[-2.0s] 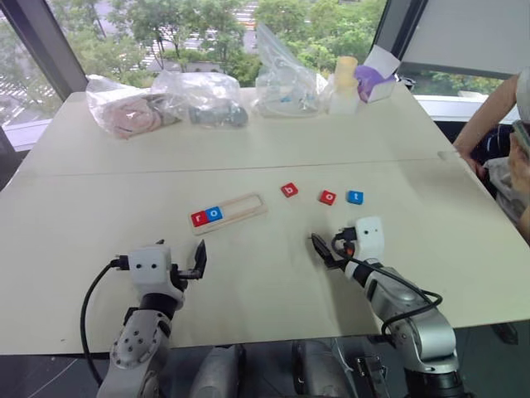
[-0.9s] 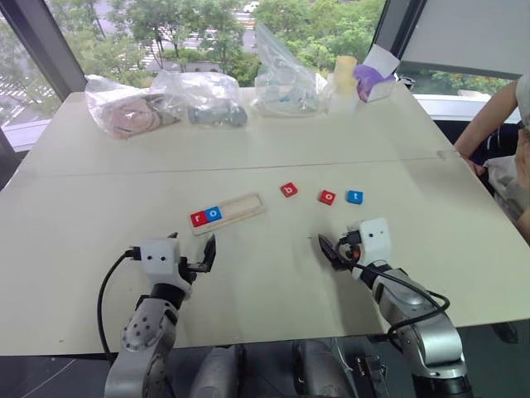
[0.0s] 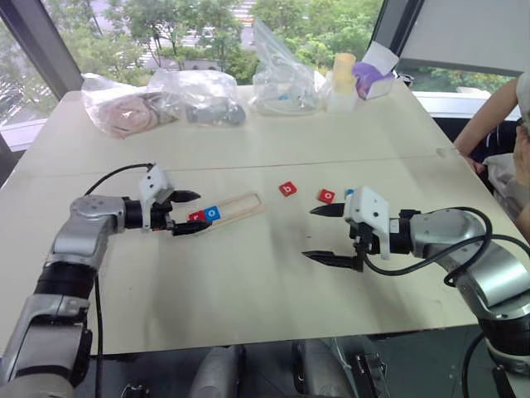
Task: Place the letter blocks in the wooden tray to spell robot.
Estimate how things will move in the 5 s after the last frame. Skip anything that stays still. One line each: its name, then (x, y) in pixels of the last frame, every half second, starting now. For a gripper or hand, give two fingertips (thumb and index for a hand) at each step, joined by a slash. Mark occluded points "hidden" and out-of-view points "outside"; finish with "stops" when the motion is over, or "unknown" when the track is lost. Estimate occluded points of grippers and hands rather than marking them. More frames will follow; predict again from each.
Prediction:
wooden tray: (227, 214) (227, 214) (224, 213) (233, 233) (251, 265) (261, 272) (252, 274) stops
red letter r block: (199, 219) (199, 219) (196, 219) (203, 237) (218, 266) (226, 270) (218, 274) stops
blue letter o block: (213, 214) (213, 214) (210, 214) (219, 234) (236, 264) (244, 269) (235, 272) stops
red letter b block: (289, 190) (289, 190) (289, 190) (289, 190) (290, 190) (292, 191) (281, 191) (281, 191) (289, 202) (303, 221) (323, 246)
left gripper: (213, 222)/(201, 196) (213, 230)/(205, 204) (210, 234)/(203, 206) (216, 252)/(211, 225) (230, 285)/(227, 251) (238, 290)/(235, 253) (202, 291)/(197, 253) (201, 251)/(185, 218) (211, 240)/(193, 209) (222, 240)/(204, 209) (229, 244)/(211, 213)
right gripper: (301, 253)/(310, 211) (300, 253)/(311, 212) (298, 251)/(310, 211) (297, 251)/(308, 211) (296, 250)/(308, 211) (294, 248)/(306, 209) (284, 234)/(296, 199) (272, 207)/(283, 185) (280, 212)/(287, 195) (296, 227)/(301, 212) (315, 251)/(324, 236)
hand on the right: (525, 133)/(519, 126) (525, 133)/(518, 125) (523, 133)/(517, 125) (524, 134)/(518, 125) (528, 136)/(524, 128) (528, 138)/(526, 130) (515, 129)/(506, 120) (517, 129)/(509, 120) stops

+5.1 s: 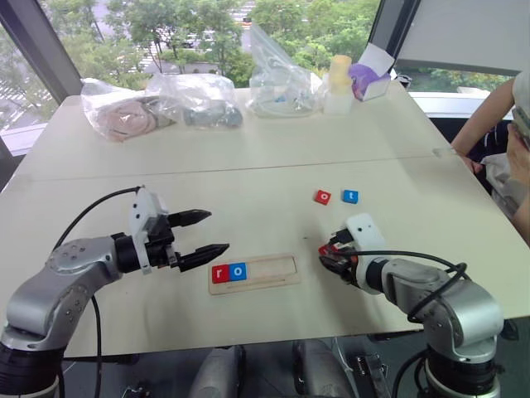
red letter b block: (328, 252) (331, 254) (330, 253) (319, 250) (283, 250) (265, 259) (263, 263) (259, 268) stops
left gripper: (230, 245)/(212, 214) (234, 241)/(215, 211) (233, 242)/(213, 212) (231, 243)/(211, 212) (232, 257)/(214, 223) (230, 274)/(217, 235) (227, 272)/(214, 233) (226, 270)/(212, 231) (225, 271)/(211, 232) (226, 268)/(211, 229) (229, 266)/(213, 227)
right gripper: (320, 257)/(330, 242) (332, 262)/(344, 227) (335, 266)/(328, 232) (320, 259)/(313, 238) (284, 259)/(279, 240) (265, 268)/(263, 249) (263, 273)/(261, 254) (258, 278)/(257, 258) (256, 281)/(254, 258) (255, 286)/(252, 247) (259, 268)/(260, 232)
hand on the right: (518, 133)/(509, 124) (523, 133)/(516, 125) (521, 132)/(513, 124) (518, 132)/(510, 124) (525, 133)/(519, 125) (524, 132)/(518, 124) (524, 132)/(517, 124) (526, 130)/(520, 122) (528, 128)/(523, 119) (526, 129)/(519, 120) (525, 129)/(518, 120)

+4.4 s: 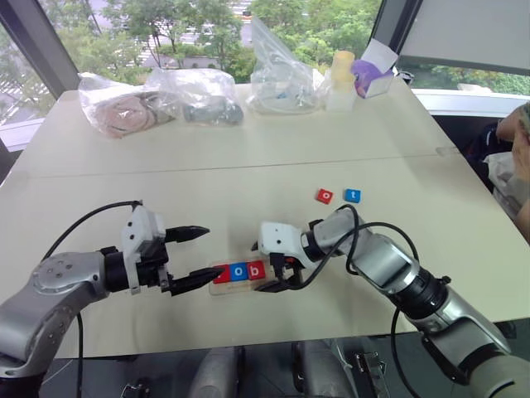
red letter o block: (324, 197) (324, 197) (324, 197) (324, 197) (324, 197) (324, 197) (321, 195) (320, 195) hidden hidden (343, 250)
left gripper: (225, 269)/(210, 230) (228, 266)/(213, 228) (232, 264)/(215, 226) (233, 259)/(216, 221) (237, 255)/(221, 219) (238, 255)/(221, 218) (240, 254)/(223, 218) (242, 253)/(224, 218) stops
right gripper: (254, 289)/(251, 250) (258, 272)/(259, 235) (263, 254)/(267, 220) (281, 197)/(301, 173) (296, 198)/(314, 173) (304, 195)/(326, 182) (301, 198)/(330, 188) (301, 195)/(329, 189) (308, 198)/(330, 194) (321, 220)/(339, 212) (328, 251)/(349, 241)
hand on the left: outside outside outside outside outside outside outside outside (487, 160)/(472, 159) (475, 173)/(460, 165) (480, 176)/(465, 168)
hand on the right: (526, 129)/(519, 119) (525, 129)/(518, 120) (524, 129)/(517, 121) (527, 130)/(521, 122) (523, 129)/(516, 121) (524, 129)/(517, 120) (522, 128)/(515, 120) (521, 135)/(513, 126) (521, 138)/(511, 128) (517, 132)/(509, 121) (519, 142)/(509, 132)

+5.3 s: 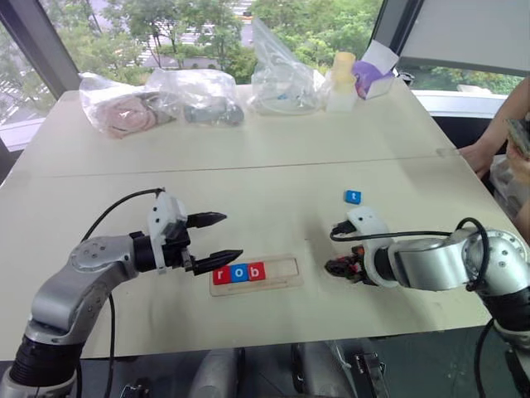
red letter o block: (343, 265) (348, 266) (347, 264) (345, 264) (315, 261) (289, 261) (278, 264) (273, 265) stops
right gripper: (325, 266)/(349, 256) (326, 239)/(344, 211) (351, 281)/(346, 241) (345, 275)/(343, 252) (314, 271)/(313, 251) (289, 271)/(287, 251) (278, 273)/(277, 254) (272, 275)/(271, 255) (270, 273)/(268, 251) (271, 271)/(268, 239) (271, 268)/(267, 230)
hand on the right: (519, 151)/(508, 142) (528, 132)/(523, 124) (526, 130)/(520, 122) (524, 134)/(517, 125) (525, 134)/(519, 125) (525, 133)/(519, 125) (524, 132)/(517, 123) (523, 131)/(515, 122) (523, 131)/(515, 122) (525, 132)/(518, 124) (526, 133)/(519, 125)

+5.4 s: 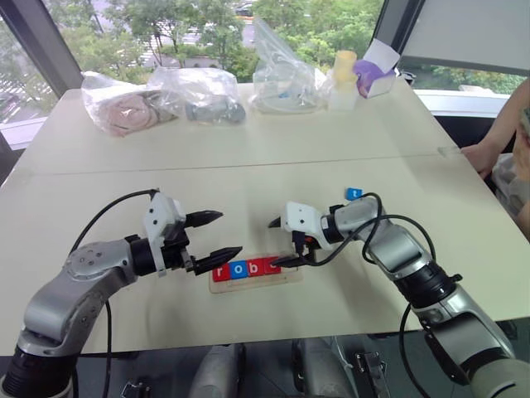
blue letter t block: (353, 194) (353, 194) (353, 194) (353, 194) hidden (335, 248) (335, 258) (327, 259) (313, 258) (299, 259) (289, 263)
left gripper: (243, 247)/(224, 214) (245, 246)/(225, 212) (248, 244)/(229, 211) (250, 243)/(231, 210) (250, 244)/(231, 212) (251, 250)/(232, 217) (252, 257)/(235, 221) (248, 265)/(235, 226) (245, 269)/(234, 228) stops
right gripper: (269, 264)/(267, 226) (302, 217)/(312, 190) (331, 187)/(354, 172) (338, 195)/(361, 188) (329, 217)/(351, 210) (327, 249)/(345, 236) (337, 267)/(347, 238) (330, 276)/(331, 245) (311, 270)/(309, 247) (295, 269)/(291, 250) (285, 273)/(281, 254)
hand on the right: (525, 133)/(518, 126) (525, 136)/(517, 128) (523, 146)/(520, 133) (519, 153)/(518, 137) (520, 145)/(511, 133) (524, 142)/(518, 128) (525, 140)/(518, 127) (525, 136)/(517, 125) (526, 134)/(521, 125) stops

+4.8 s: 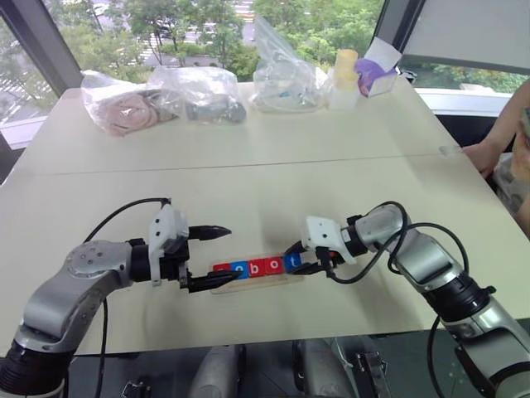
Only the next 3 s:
left gripper: (243, 272)/(232, 231) (243, 269)/(231, 228) (245, 266)/(232, 226) (246, 263)/(233, 224) (248, 260)/(234, 221) (241, 264)/(226, 225) (234, 267)/(219, 229)
right gripper: (288, 272)/(284, 253) (281, 274)/(277, 255) (280, 275)/(277, 255) (280, 276)/(277, 255) (280, 277)/(277, 255) (294, 277)/(292, 240) (310, 267)/(310, 229)
hand on the right: (527, 131)/(521, 122) (527, 133)/(521, 124) (527, 130)/(522, 121) (528, 127)/(523, 117) (528, 124)/(524, 114) (527, 122)/(521, 111) (526, 120)/(519, 109)

